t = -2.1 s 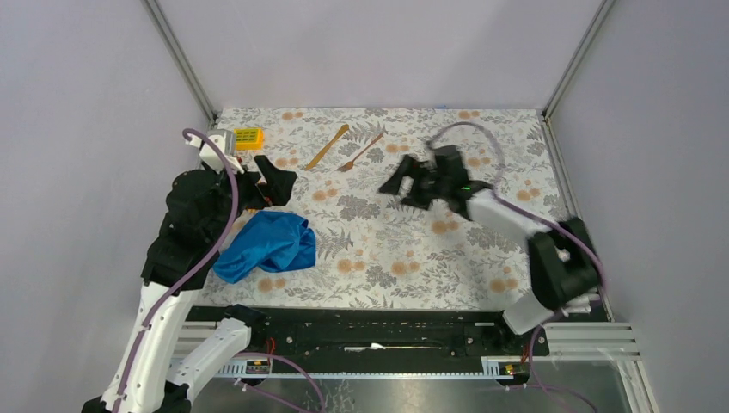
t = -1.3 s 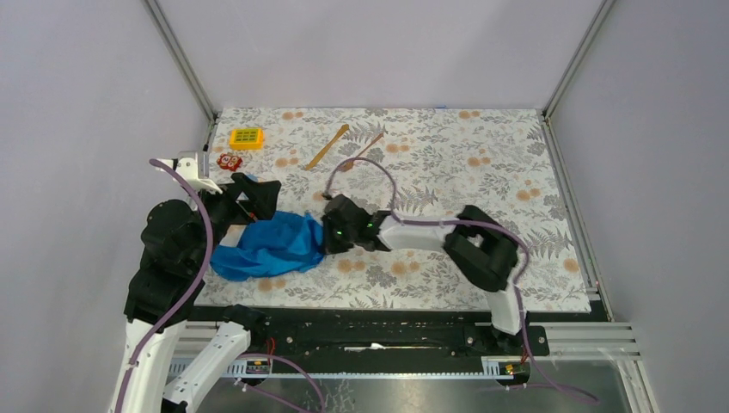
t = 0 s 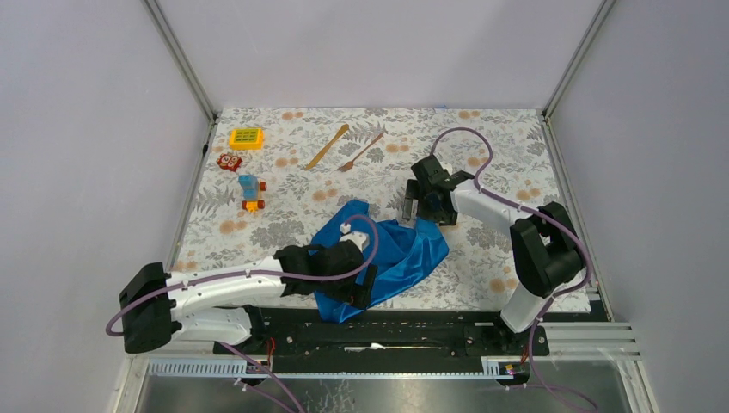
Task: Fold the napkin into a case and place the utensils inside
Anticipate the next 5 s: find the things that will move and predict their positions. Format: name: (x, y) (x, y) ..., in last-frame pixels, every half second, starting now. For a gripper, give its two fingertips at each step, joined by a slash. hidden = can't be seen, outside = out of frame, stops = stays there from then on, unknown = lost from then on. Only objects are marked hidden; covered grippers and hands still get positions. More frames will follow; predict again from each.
blue cloth napkin: (374, 256) (373, 254) (375, 249) (400, 203) (448, 103) (414, 191) (403, 229) (404, 230) (412, 226) (427, 217) (436, 219)
robot's left gripper: (339, 291)/(369, 302) (339, 311)/(359, 318) (351, 295)/(351, 295) (365, 163)/(365, 163) (378, 62)/(378, 62) (342, 227)/(346, 228) (332, 241)/(362, 243) (361, 238)/(390, 241) (355, 232)/(383, 232) (347, 207)/(373, 203) (364, 233)/(388, 226)
robot's right gripper: (409, 219)/(439, 223) (416, 227)/(442, 231) (444, 225)/(445, 225) (492, 155)/(492, 155) (539, 90)/(539, 90) (476, 249)/(484, 253) (465, 209)/(493, 225) (438, 164)/(460, 178) (465, 160)/(484, 178) (494, 164)/(517, 180) (475, 175)/(503, 185)

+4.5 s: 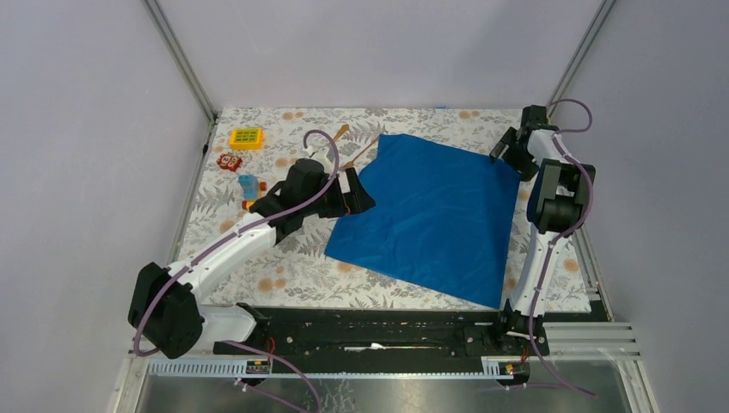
blue cloth napkin: (428, 217) (436, 219) stops
robot's left gripper: (348, 207)/(374, 203) (364, 234)/(388, 227) (379, 257)/(402, 251) (377, 246)/(401, 243) (356, 212)/(379, 204) (346, 206)/(369, 199) (342, 224)/(365, 216) (342, 224)/(365, 216) (342, 225)/(365, 221) (347, 231)/(368, 230) (369, 212)/(391, 204)
robot's right gripper: (495, 164)/(518, 179) (471, 175)/(499, 185) (446, 191)/(472, 204) (495, 228)/(519, 248) (494, 210)/(521, 226) (390, 146)/(411, 157) (372, 149)/(387, 156) (358, 141)/(372, 147) (402, 156)/(430, 163) (510, 241)/(529, 260) (500, 185)/(517, 202)

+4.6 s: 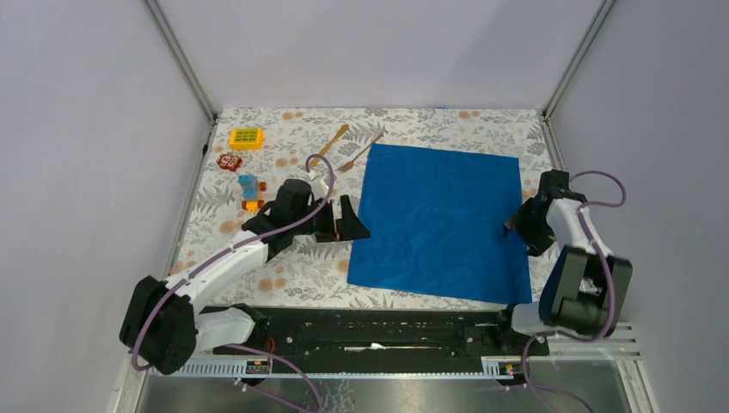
blue cloth napkin: (441, 224) (441, 216) (441, 209) (441, 203) stops
robot's left gripper: (349, 236)/(370, 234) (376, 194)/(398, 184) (384, 176)/(406, 164) (388, 157)/(404, 141) (393, 166)/(410, 149) (393, 183)/(412, 176) (381, 189)/(401, 187) stops
robot's right gripper: (506, 236)/(525, 252) (498, 175)/(514, 192) (493, 162)/(506, 179) (493, 144)/(504, 161) (496, 159)/(517, 178) (523, 256)/(535, 273) (518, 265)/(531, 284) (516, 268)/(528, 284) (519, 273)/(520, 275) (520, 265)/(520, 265) (517, 262)/(530, 281)

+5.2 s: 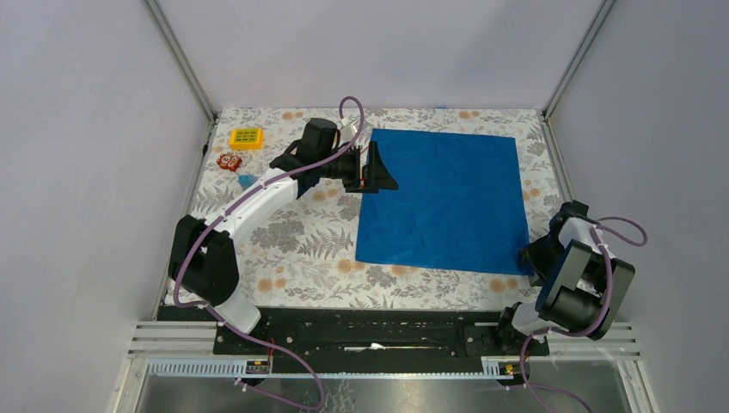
robot's left gripper: (379, 190)/(397, 185) (379, 190)/(397, 186) (379, 190)/(397, 185) (378, 191)/(397, 186) (379, 191)/(397, 186) (380, 192)/(397, 186) (380, 192)/(397, 187) (380, 191)/(397, 186) (363, 221)/(388, 215) (343, 259)/(362, 246) (350, 264)/(361, 254)
robot's right gripper: (521, 267)/(534, 285) (524, 268)/(533, 283) (524, 265)/(524, 265) (519, 250)/(519, 250) (519, 251)/(526, 260) (524, 261)/(535, 278) (526, 269)/(531, 275) (526, 255)/(526, 255) (520, 229)/(520, 229) (516, 231)/(516, 231) (511, 232)/(511, 232)

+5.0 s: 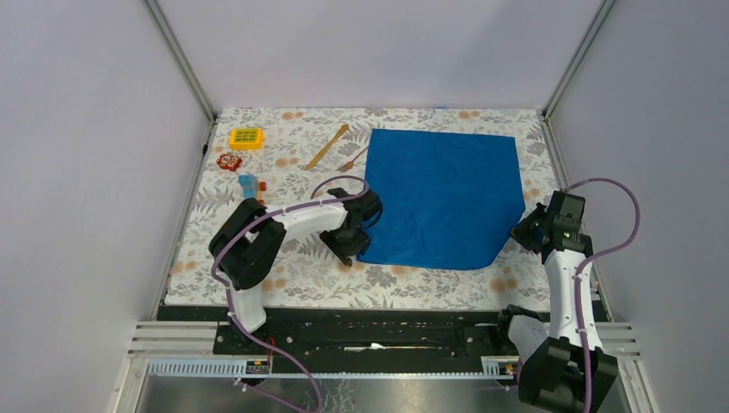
blue cloth napkin: (441, 199) (441, 199) (443, 192) (442, 205) (434, 223) (438, 215) (441, 210) (433, 208) (423, 192) (436, 147) (424, 200)
robot's left gripper: (349, 264)/(360, 254) (358, 258)/(360, 256) (361, 236)/(361, 236) (328, 147)/(328, 147) (343, 109)/(343, 109) (368, 131)/(368, 131) (372, 147)/(372, 147) (346, 145)/(346, 145) (332, 116)/(332, 116) (291, 78)/(291, 78) (295, 83)/(295, 83)
robot's right gripper: (511, 232)/(511, 232) (511, 231)/(511, 231) (519, 213)/(519, 213) (599, 173)/(599, 173) (570, 153)/(570, 153) (527, 147)/(527, 147) (520, 148)/(520, 148) (513, 145)/(513, 145) (523, 126)/(523, 126) (589, 120)/(589, 120) (584, 132)/(584, 132)

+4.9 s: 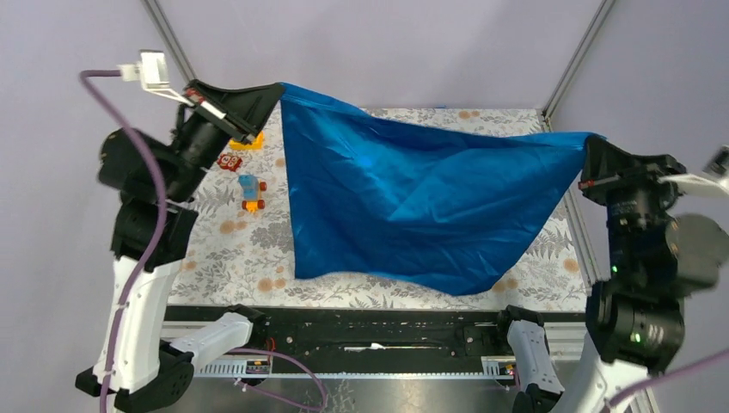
blue cloth napkin: (424, 196) (426, 209) (428, 203) (427, 207) (426, 211) (427, 212) (426, 212) (426, 213) (426, 213) (424, 215) (421, 217)
robot's left gripper: (284, 81)/(284, 81) (346, 121)/(346, 121) (357, 133)/(357, 133) (352, 168)/(352, 168) (351, 220)/(351, 220) (349, 219)/(349, 219) (348, 228)/(348, 228) (348, 232)/(348, 232) (345, 237)/(345, 237) (345, 237)/(345, 237) (332, 235)/(348, 228)
robot's right gripper: (596, 133)/(596, 133) (535, 137)/(535, 137) (510, 143)/(510, 143) (513, 161)/(513, 161) (508, 223)/(508, 223) (517, 223)/(517, 223) (510, 240)/(510, 240) (514, 238)/(514, 238) (512, 244)/(512, 244) (512, 248)/(512, 249) (501, 222)/(518, 239)

